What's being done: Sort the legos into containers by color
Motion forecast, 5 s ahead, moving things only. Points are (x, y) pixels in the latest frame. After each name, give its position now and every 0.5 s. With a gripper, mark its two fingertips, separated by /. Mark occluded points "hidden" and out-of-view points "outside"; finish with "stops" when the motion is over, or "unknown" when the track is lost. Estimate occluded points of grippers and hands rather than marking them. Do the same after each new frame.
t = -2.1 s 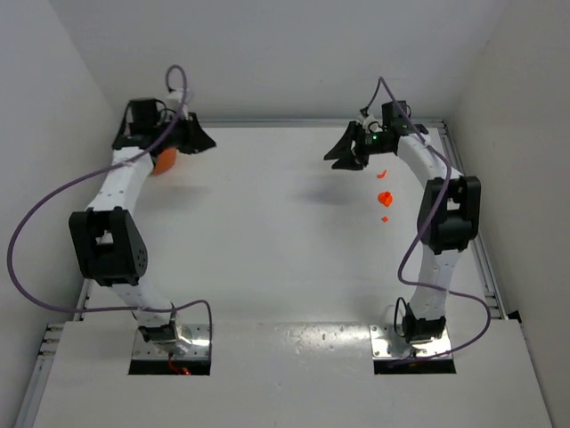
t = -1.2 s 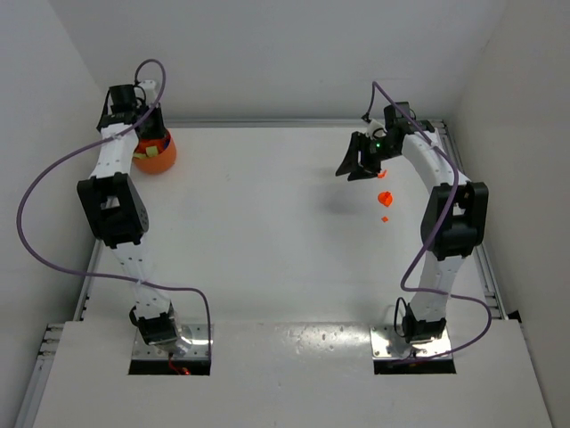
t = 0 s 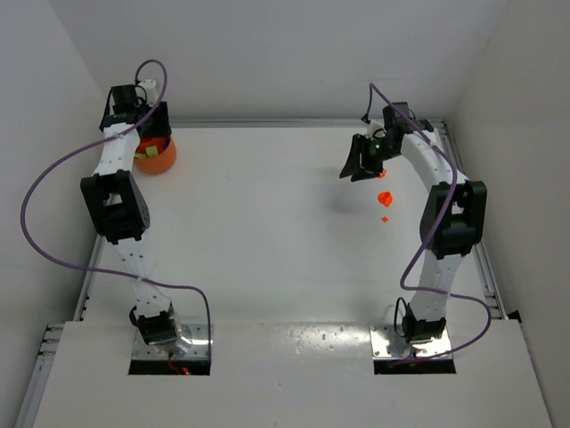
round orange lego piece: (385, 198) (385, 198) (385, 198) (385, 198) (385, 198) (385, 198) (385, 198) (383, 199) (378, 202) (357, 201) (324, 202)
robot's left gripper: (154, 130)/(169, 131) (174, 125)/(199, 133) (189, 150)/(209, 161) (192, 151)/(212, 163) (194, 153)/(212, 163) (195, 155)/(213, 164) (196, 155)/(213, 164) (196, 155)/(214, 164) (196, 155)/(214, 164) (208, 161)/(225, 172) (256, 185)/(265, 206)
robot's right gripper: (343, 176)/(352, 179) (373, 186)/(399, 183) (383, 192)/(404, 181) (382, 203)/(399, 189) (382, 207)/(398, 194) (383, 205)/(396, 193) (381, 208)/(394, 195) (380, 209)/(390, 197) (380, 207)/(386, 200) (362, 213)/(366, 209) (323, 205)/(325, 203)

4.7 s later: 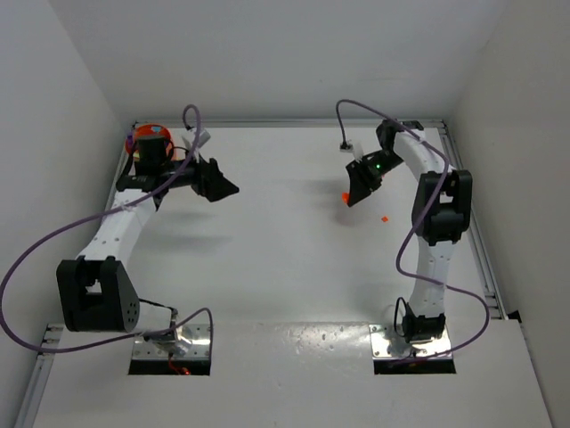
round orange lego piece: (347, 198) (313, 204) (302, 217) (299, 223) (299, 224) (298, 225) (299, 225) (262, 254) (207, 296) (191, 297) (190, 295)
robot's left gripper: (223, 175)/(238, 188) (269, 188)/(275, 209) (292, 217)/(290, 232) (287, 209)/(285, 227) (296, 200)/(294, 219) (298, 205)/(294, 226) (293, 213)/(289, 231) (295, 217)/(291, 233) (296, 227)/(296, 227) (272, 233)/(272, 245) (184, 237)/(201, 260)
robot's right gripper: (350, 204)/(353, 201) (315, 211)/(317, 210) (302, 225)/(303, 225) (302, 228)/(303, 228) (301, 230)/(302, 230) (301, 231)/(302, 230) (301, 230)/(302, 230) (300, 230)/(301, 230) (299, 230)/(299, 230) (303, 224)/(305, 225) (308, 231)/(314, 229)

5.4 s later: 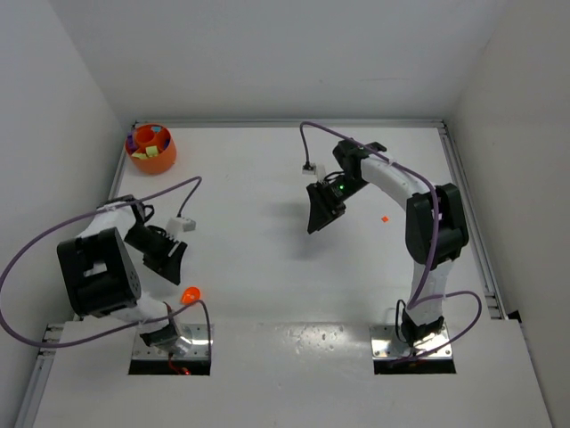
round orange lego piece: (190, 295) (190, 295) (190, 295) (189, 291) (188, 262) (156, 184) (139, 139) (140, 132) (144, 131) (147, 134) hidden
robot's left gripper: (171, 276)/(180, 283) (181, 284)/(186, 290) (186, 282)/(192, 288) (192, 287)/(194, 291) (193, 284)/(193, 284) (148, 167)/(148, 167) (128, 129)/(128, 129) (139, 118)/(139, 118) (136, 121)/(136, 121) (134, 129)/(141, 131) (130, 124)/(152, 128)
robot's right gripper: (310, 232)/(316, 229) (311, 236)/(317, 235) (311, 234)/(317, 233) (312, 235)/(317, 233) (313, 235)/(318, 233) (311, 226)/(317, 224) (310, 214)/(321, 209) (309, 213)/(321, 208) stops

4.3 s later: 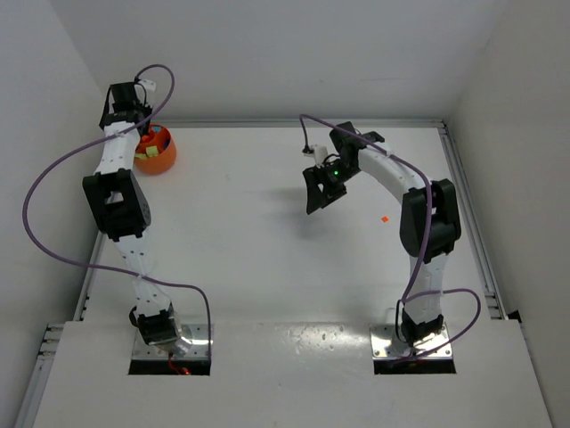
small orange lego piece: hidden hidden hidden (382, 174) (382, 174) (381, 174) (374, 178) (338, 191) (295, 193) (289, 193) hidden
tiny orange lego piece: hidden hidden hidden (379, 176) (379, 176) (378, 176) (378, 177) hidden (358, 188) stops
robot's left gripper: (137, 128)/(137, 128) (130, 128)/(146, 131) (129, 93)/(160, 98) (197, 125)/(226, 134) (195, 126)/(224, 131) (194, 127)/(224, 132) (199, 135)/(227, 142) (233, 181)/(250, 195) (259, 186)/(275, 200) (270, 178)/(286, 196) (275, 180)/(289, 197)
robot's right gripper: (309, 212)/(321, 207) (310, 212)/(322, 208) (340, 178)/(350, 175) (378, 165)/(384, 165) (381, 172)/(388, 173) (381, 172)/(388, 174) (385, 173)/(385, 173) (333, 192)/(333, 192) (291, 191)/(291, 191) (283, 190)/(283, 190) (282, 193)/(282, 193)

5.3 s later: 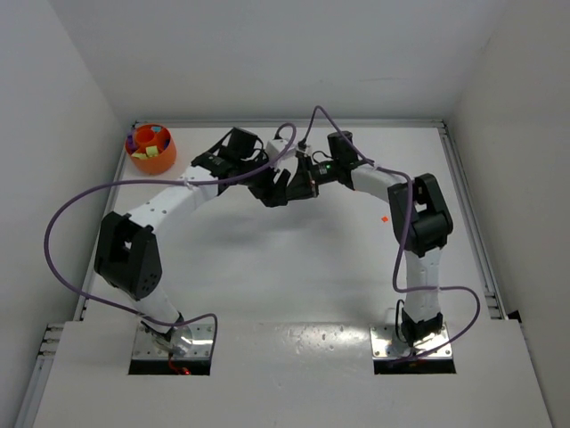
robot's left gripper: (275, 188)/(286, 201) (276, 190)/(286, 202) (279, 195)/(288, 206) (284, 200)/(287, 205) (275, 195)/(279, 200) (192, 122)/(199, 123) (156, 123)/(163, 123) (136, 125)/(143, 124) (139, 131)/(146, 131) (133, 132)/(152, 131) (146, 123)/(166, 123)
robot's right gripper: (283, 198)/(283, 198) (283, 205)/(283, 205) (283, 204)/(283, 204) (282, 203)/(282, 203) (289, 198)/(291, 205) (313, 178)/(320, 182) (325, 181)/(333, 182) (325, 182)/(334, 183) (325, 182)/(334, 183) (325, 182)/(334, 183) (344, 195)/(353, 194)

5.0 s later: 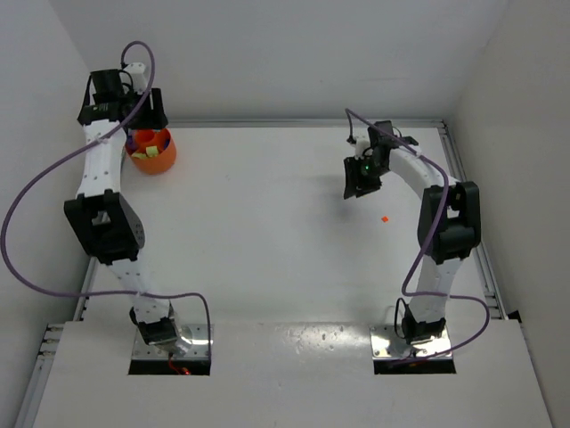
tiny orange lego piece: hidden hidden hidden (358, 189) (356, 191) (321, 199) (301, 202) hidden hidden hidden hidden
robot's left gripper: (147, 120)/(167, 121) (172, 132)/(195, 138) (175, 138)/(199, 143) (175, 138)/(199, 143) (181, 141)/(204, 146) (255, 176)/(270, 193) (289, 193)/(299, 207) (298, 203)/(301, 207) (297, 203)/(299, 207) (243, 165)/(246, 167) (159, 131)/(164, 131)
robot's right gripper: (347, 196)/(356, 195) (359, 194)/(369, 192) (358, 187)/(366, 185) (359, 187)/(364, 186) (358, 189)/(358, 189) (308, 200)/(308, 200) (299, 200)/(299, 200) (297, 200)/(297, 200) (297, 200)/(297, 202) (311, 186)/(315, 189) (316, 195)/(321, 197)

